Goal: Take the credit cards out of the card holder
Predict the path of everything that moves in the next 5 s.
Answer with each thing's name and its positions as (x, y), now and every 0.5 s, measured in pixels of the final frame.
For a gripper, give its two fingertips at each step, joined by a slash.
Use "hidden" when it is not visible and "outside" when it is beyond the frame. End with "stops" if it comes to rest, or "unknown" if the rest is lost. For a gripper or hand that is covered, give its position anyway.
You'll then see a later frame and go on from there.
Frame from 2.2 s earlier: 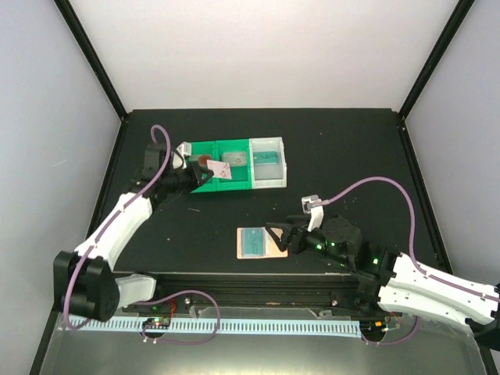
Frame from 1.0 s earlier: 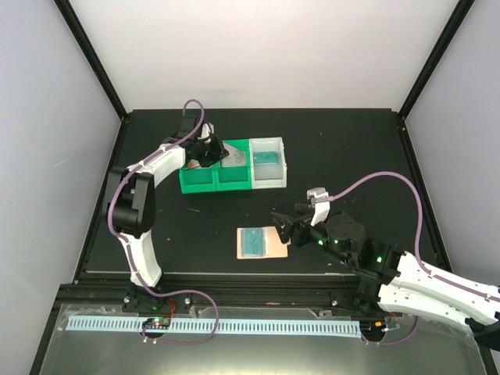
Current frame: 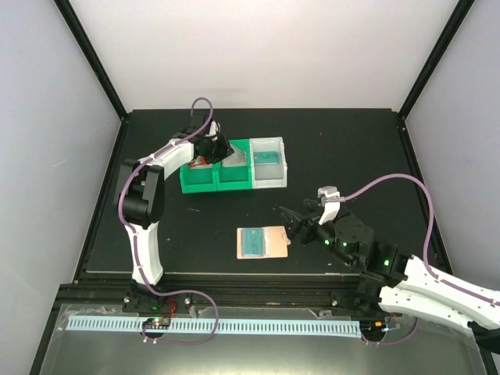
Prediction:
robot's left gripper: (231, 154)/(233, 152) (226, 152)/(234, 148) (223, 154)/(236, 148) (217, 161)/(234, 156) (214, 205)/(228, 201) (223, 219)/(232, 217) (234, 226)/(242, 225) (232, 234)/(241, 232) (232, 234)/(240, 231) (236, 235)/(244, 231) (242, 237)/(250, 232)
robot's right gripper: (280, 209)/(305, 201) (277, 213)/(303, 204) (274, 215)/(299, 206) (265, 227)/(287, 217) (260, 235)/(280, 227) (263, 232)/(277, 227) (261, 237)/(271, 234) (259, 243)/(268, 241) (259, 244)/(264, 243) (259, 244)/(259, 244) (259, 244)/(259, 244)

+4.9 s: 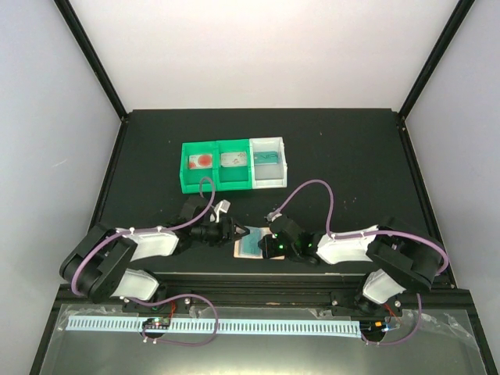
teal credit card: (251, 241) (252, 241) (253, 241) (251, 242) (249, 243) (247, 244) (246, 243) (250, 242) (255, 241) (262, 244) (262, 244)
robot's left gripper: (241, 237)/(249, 232) (245, 237)/(251, 233) (246, 237)/(247, 237) (243, 240)/(243, 239) (241, 240)/(241, 240) (238, 241)/(238, 241) (237, 239)/(242, 238) (244, 238)/(249, 236) (252, 238)/(258, 236) (255, 238)/(261, 237) (250, 235)/(257, 234)
robot's right gripper: (259, 244)/(259, 244) (259, 244)/(259, 244) (261, 245)/(262, 245) (264, 240)/(271, 239) (276, 237)/(289, 234) (272, 244)/(281, 242) (270, 245)/(278, 243) (272, 244)/(282, 242) (273, 243)/(284, 240) (278, 231)/(287, 229) (273, 238)/(279, 237)

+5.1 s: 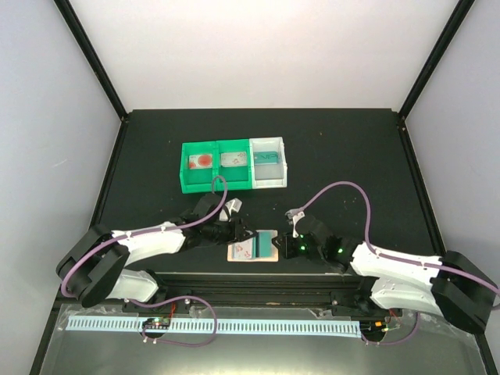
robot's left gripper: (249, 236)/(256, 234) (246, 241)/(253, 239) (245, 243)/(252, 241) (245, 244)/(253, 242) (247, 242)/(254, 240) (248, 241)/(255, 239) (250, 242)/(257, 239) (253, 242)/(257, 240) (257, 241)/(261, 240) (261, 241)/(265, 239) (249, 240)/(256, 238)
robot's right gripper: (273, 240)/(277, 240) (265, 240)/(269, 239) (266, 241)/(269, 240) (270, 244)/(272, 243) (270, 243)/(272, 243) (268, 243)/(270, 243) (267, 245)/(269, 245) (267, 245)/(268, 245) (268, 246)/(271, 245) (276, 248)/(278, 248) (271, 246)/(272, 246)

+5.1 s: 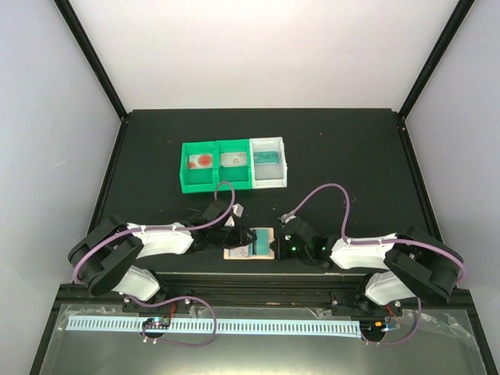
teal credit card: (260, 242) (261, 242) (262, 243) (262, 243) (262, 245) (262, 244) (259, 244) (254, 243) (247, 239) (241, 225) (241, 219)
robot's left gripper: (248, 240)/(256, 238) (253, 243)/(259, 241) (257, 241)/(257, 241) (256, 243)/(256, 243) (254, 245)/(256, 245) (255, 244)/(256, 244) (251, 244)/(251, 244) (247, 242)/(247, 242) (240, 239)/(241, 239) (235, 227)/(235, 227) (234, 222)/(235, 222)
robot's right gripper: (271, 246)/(272, 246) (271, 246)/(272, 246) (271, 246)/(272, 246) (274, 247)/(277, 247) (274, 242)/(284, 241) (276, 242)/(278, 242) (277, 242)/(278, 242) (278, 242)/(279, 241) (278, 242)/(280, 241) (273, 230)/(279, 229) (269, 217)/(276, 211)

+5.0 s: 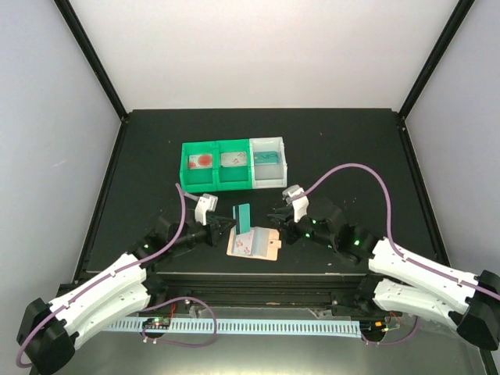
teal credit card: (241, 219) (250, 220) (250, 221) (248, 219) (248, 220) (249, 220) (256, 199) (267, 174) (276, 153) (269, 150) (264, 151)
robot's left gripper: (234, 222)/(235, 222) (242, 222)/(243, 222) (242, 222)/(242, 222) (239, 222)/(239, 221) (239, 224)/(239, 223) (237, 229)/(241, 218) (220, 213)/(233, 206) (218, 220)/(238, 220) (215, 222)/(236, 224) stops
robot's right gripper: (269, 217)/(276, 212) (270, 236)/(274, 223) (265, 238)/(266, 224) (260, 234)/(261, 222) (257, 228)/(258, 224) (258, 226)/(258, 226) (264, 211)/(264, 211) (278, 182)/(278, 182) (284, 156)/(284, 156) (275, 151)/(275, 151) (269, 152)/(269, 152)

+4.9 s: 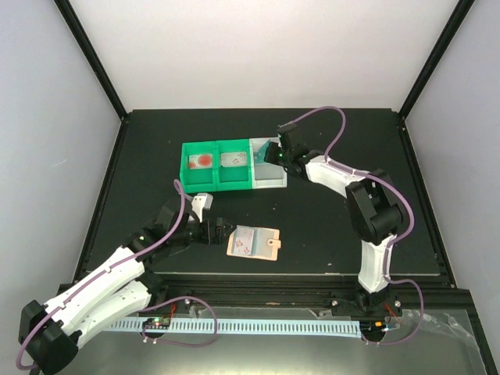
robot's left gripper: (214, 224)/(235, 226) (213, 223)/(235, 225) (207, 222)/(229, 222) (206, 224)/(229, 223) (209, 231)/(233, 229) (216, 238)/(239, 236) (227, 242)/(243, 238) (235, 250)/(246, 246) (237, 239)/(243, 237) (236, 239)/(241, 237) (234, 237)/(239, 235)
robot's right gripper: (270, 152)/(270, 152) (267, 152)/(267, 152) (265, 153)/(266, 153) (263, 151)/(268, 153) (262, 153)/(274, 155) (266, 151)/(282, 153) (278, 178)/(294, 179) (280, 206)/(294, 206) (262, 227)/(270, 226) (256, 242)/(261, 241) (248, 246)/(252, 245)

